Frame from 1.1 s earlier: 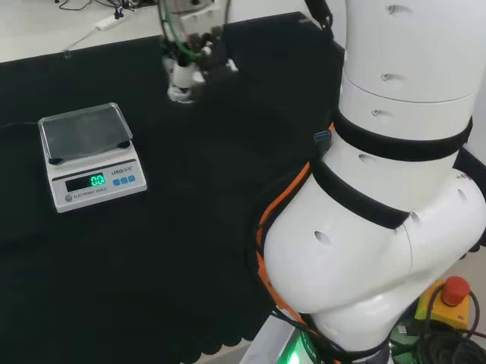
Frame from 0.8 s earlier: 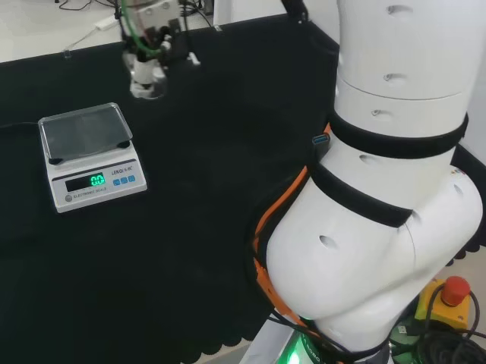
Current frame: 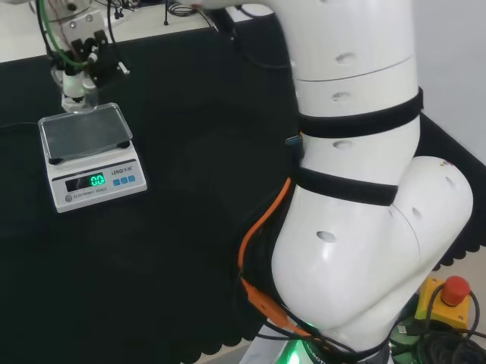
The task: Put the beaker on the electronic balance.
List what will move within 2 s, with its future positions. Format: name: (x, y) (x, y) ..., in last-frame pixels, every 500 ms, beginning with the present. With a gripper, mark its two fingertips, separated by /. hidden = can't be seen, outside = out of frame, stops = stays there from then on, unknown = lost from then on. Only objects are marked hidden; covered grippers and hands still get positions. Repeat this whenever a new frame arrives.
clear glass beaker: (77, 89) (62, 107) (68, 121) (78, 122) (90, 128)
robot gripper: (77, 100)/(80, 85) (61, 118)/(65, 102) (68, 130)/(71, 115) (77, 132)/(81, 116) (90, 137)/(93, 122)

